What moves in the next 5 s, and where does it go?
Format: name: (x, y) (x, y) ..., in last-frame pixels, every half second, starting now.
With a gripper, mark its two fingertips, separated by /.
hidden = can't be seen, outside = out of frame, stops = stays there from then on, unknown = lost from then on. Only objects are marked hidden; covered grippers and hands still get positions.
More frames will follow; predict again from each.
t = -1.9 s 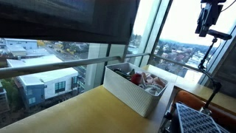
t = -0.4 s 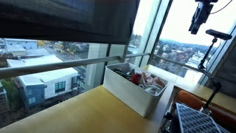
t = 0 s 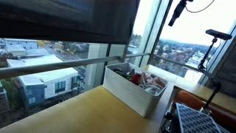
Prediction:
red plush radish with green leaves: (133, 78) (133, 78) (133, 78) (133, 78) (133, 79) (134, 79) (136, 70) (140, 48) (127, 50) (109, 93) (104, 120)
gripper: (171, 24)/(169, 26) (154, 35)/(151, 36) (145, 53)/(140, 54) (141, 74)/(135, 77) (141, 83)/(135, 87) (141, 87)/(137, 89) (146, 77)/(145, 77) (153, 48)/(153, 48) (137, 42)/(136, 41) (116, 83)/(115, 83) (119, 84)/(113, 88)

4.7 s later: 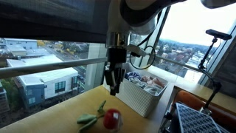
red plush radish with green leaves: (104, 119) (104, 122) (104, 125) stops
purple checkered cloth: (135, 79) (135, 79) (135, 79) (135, 79) (136, 82) (139, 83) (142, 80) (142, 65) (141, 41) (131, 30) (109, 65)
dark teal garment: (124, 75) (124, 75) (124, 75) (124, 75) (124, 76) (127, 77) (130, 78) (131, 79) stops
cream towel: (151, 89) (151, 89) (151, 89) (151, 89) (151, 90) (155, 92) (158, 93) stops
pale pink cloth: (152, 82) (152, 82) (152, 82) (152, 82) (152, 82) (155, 84) stops
white ribbed basket: (134, 89) (134, 89) (134, 89) (134, 89) (134, 89) (137, 90) (139, 91) stops
gripper: (117, 93)/(114, 95) (125, 67)/(119, 71) (137, 55)/(132, 59) (133, 68)/(128, 72) (135, 83)/(130, 88) (138, 87)/(135, 90) (144, 83)/(143, 84) (150, 61)/(149, 61) (153, 29)/(152, 29) outside (130, 32)/(129, 32)

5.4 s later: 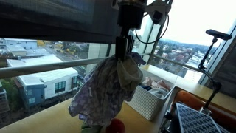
purple checkered cloth: (105, 90) (100, 113) (99, 120) stops
dark teal garment: (132, 80) (132, 80) (132, 80) (132, 80) (132, 80) (132, 80) (132, 80) (133, 80) (132, 69) (130, 57) (126, 47)
cream towel: (158, 93) (158, 93) (158, 93) (158, 93) (158, 93) (158, 94) (156, 94) (155, 91) (153, 78) (150, 64) (146, 52)
gripper: (123, 66)/(121, 67) (127, 67)/(123, 73) (144, 47)/(139, 50) (155, 64)/(150, 67) (156, 82)/(152, 88) (152, 92)/(148, 98) (148, 94)/(144, 100) (146, 90)/(145, 92) (149, 77)/(148, 78) (152, 47)/(151, 48) (151, 8)/(150, 8)

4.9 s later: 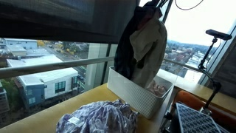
dark teal garment: (129, 46) (105, 55) (80, 64) (58, 73) (72, 90) (76, 103) (76, 109) (76, 111) stops
cream towel: (148, 52) (134, 55) (120, 59) (107, 65) (114, 95) (120, 109) (121, 113) (121, 117) stops
small maroon cloth: (149, 17) (136, 12) (122, 6) (110, 4) (114, 51) (118, 77) (119, 88) (118, 96) (117, 98) stops
gripper: (152, 14)/(151, 14) outside outside outside (116, 35)/(114, 36) (122, 70)/(121, 72) (125, 61)/(122, 66) (137, 36)/(132, 41) (146, 50)/(141, 54) (148, 73)/(146, 80) (158, 83)/(162, 91)

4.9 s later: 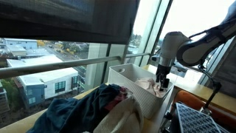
pale pink cloth: (151, 87) (152, 88) (153, 89) (153, 89) (153, 90) (153, 91) (153, 90) (152, 82) (143, 66) (134, 49) (103, 75)
gripper: (157, 82)/(161, 91) (158, 83)/(167, 92) (155, 82)/(165, 90) (147, 75)/(156, 83) (150, 86)/(159, 92) (151, 92)/(159, 99) (153, 93)/(155, 95) (153, 78)/(153, 79) (151, 52)/(151, 53) (138, 36)/(138, 37) (106, 59)/(106, 60)

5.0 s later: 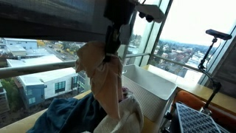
dark teal garment: (76, 112) (75, 114) (75, 114) (75, 114) (75, 114) (75, 114) (75, 114) (75, 114) (74, 115) (74, 116) (73, 117)
pale pink cloth: (103, 75) (100, 107) (97, 110) (89, 113) (87, 113) (87, 113) (87, 113) (87, 113) (86, 117) (84, 120) (82, 122)
gripper: (106, 59)/(106, 60) (104, 98)/(104, 100) (105, 93)/(105, 102) (112, 53)/(114, 61) (113, 56)/(115, 65) (113, 56)/(115, 65) (102, 66)/(102, 79) (97, 93)/(95, 112) (101, 117)/outside (102, 125)/outside (95, 132)/outside

